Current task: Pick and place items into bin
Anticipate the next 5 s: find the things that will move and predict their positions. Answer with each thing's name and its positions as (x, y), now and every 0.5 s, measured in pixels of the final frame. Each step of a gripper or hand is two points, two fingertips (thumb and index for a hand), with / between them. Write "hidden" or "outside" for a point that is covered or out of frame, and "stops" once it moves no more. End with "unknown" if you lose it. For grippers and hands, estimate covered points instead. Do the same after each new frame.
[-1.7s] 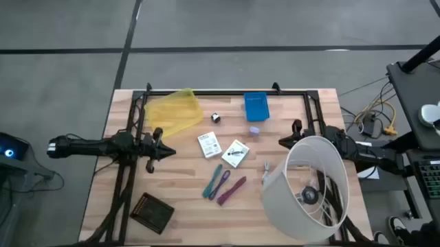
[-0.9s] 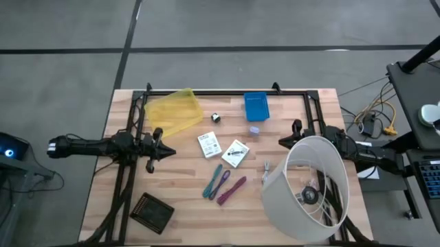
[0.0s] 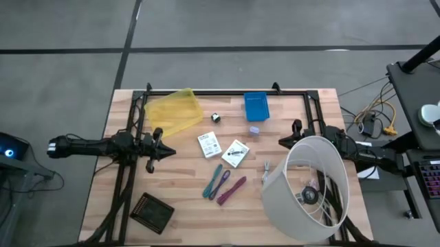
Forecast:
robot's left gripper: (178, 154)/(178, 154) (178, 154)/(178, 154) (178, 154)/(178, 154) (178, 154)/(178, 154) (178, 154)/(178, 154) (169, 123)/(169, 123) (165, 118)/(165, 119) (173, 111)/(174, 118) (199, 115)/(200, 123) (215, 108)/(215, 116) (227, 102)/(227, 110)
robot's right gripper: (278, 143)/(278, 142) (278, 143)/(278, 142) (278, 143)/(278, 142) (278, 143)/(278, 142) (281, 139)/(281, 138) (288, 113)/(288, 113) (289, 112)/(289, 112) (289, 112)/(289, 112) (288, 112)/(289, 112) (288, 113)/(288, 112) (285, 115)/(285, 114)

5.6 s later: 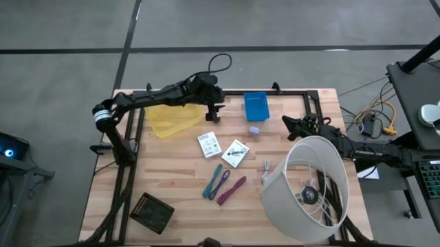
small black and white charger: (216, 118) (216, 118) (216, 118) (216, 118) (216, 118) (216, 118) (217, 117) hidden (234, 104) (221, 115) (203, 128)
human hand: outside outside (210, 246)/(208, 237) (210, 245)/(209, 237) (210, 245)/(209, 234) (209, 246)/(208, 236) (211, 245)/(210, 237) (214, 245)/(214, 238) (218, 246)/(216, 241) outside outside
robot's left gripper: (224, 96)/(224, 104) (219, 106)/(216, 116) (219, 109)/(215, 119) (219, 111)/(214, 120) (218, 111)/(213, 120) (218, 113)/(214, 120) (220, 113)/(218, 117) (224, 110)/(222, 115) (232, 103)/(232, 108) (228, 90)/(229, 96) (206, 109)/(207, 115)

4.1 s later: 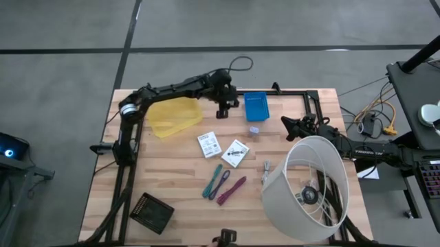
small black and white charger: (234, 104) (217, 117) (200, 131) (183, 145) hidden hidden hidden hidden hidden hidden hidden
robot's left gripper: (233, 99)/(233, 105) (225, 90)/(226, 96) (199, 115)/(200, 121) (180, 144)/(182, 149) (171, 170)/(173, 175) (160, 199)/(164, 204) (156, 214)/(161, 218) (160, 213)/(165, 216) (161, 218)/(166, 222) (159, 218)/(167, 223) (157, 212)/(167, 218)

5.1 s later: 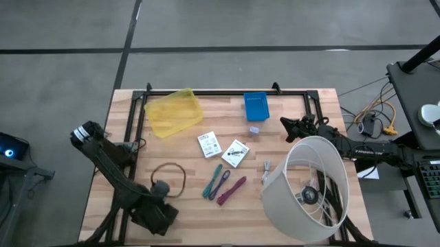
robot's left gripper: (159, 205)/(169, 210) (177, 143)/(185, 150) (191, 123)/(197, 133) (198, 113)/(204, 124) (193, 103)/(198, 114) (194, 103)/(197, 113) stops
robot's right gripper: (280, 118)/(280, 118) (281, 115)/(282, 114) (282, 113)/(285, 110) (285, 111)/(289, 106) (275, 111)/(280, 106) (261, 110)/(265, 105) (255, 124)/(258, 118) (254, 133)/(257, 124) (255, 137)/(257, 128) stops

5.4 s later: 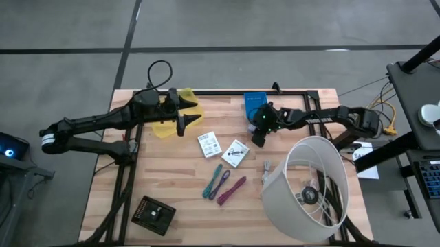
lavender charger block: (252, 128) (235, 119) (228, 116) (228, 116) (227, 115) (227, 115) (227, 114) (213, 127) (197, 143) (183, 179) (168, 202)
robot's left gripper: (198, 104)/(201, 114) (201, 108)/(204, 118) (212, 111)/(214, 119) (221, 109)/(222, 118) (224, 110)/(225, 118) (225, 110)/(226, 117) (225, 112)/(225, 116) (219, 114)/(219, 118) (194, 143)/(195, 145) (181, 180)/(183, 182) (162, 205)/(165, 207)
robot's right gripper: (251, 132)/(253, 129) (232, 120)/(233, 116) (229, 119)/(228, 116) (229, 119)/(228, 115) (228, 118)/(227, 114) (228, 118)/(227, 114) (228, 118)/(227, 114) (233, 127)/(232, 120) (238, 132)/(237, 124) stops

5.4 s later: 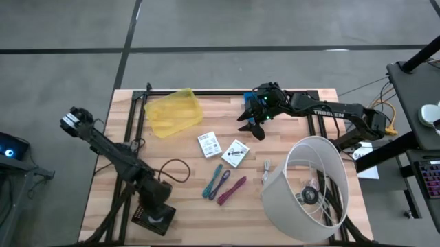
robot's left gripper: (153, 216)/(156, 219) (153, 216)/(156, 220) (152, 214)/(158, 222) (153, 213)/(160, 219) (178, 190)/(184, 194) (205, 166)/(210, 171) (214, 170)/(220, 175) (214, 171)/(221, 176) (215, 172)/(217, 174) (215, 173)/(215, 173) (219, 160)/(219, 160)

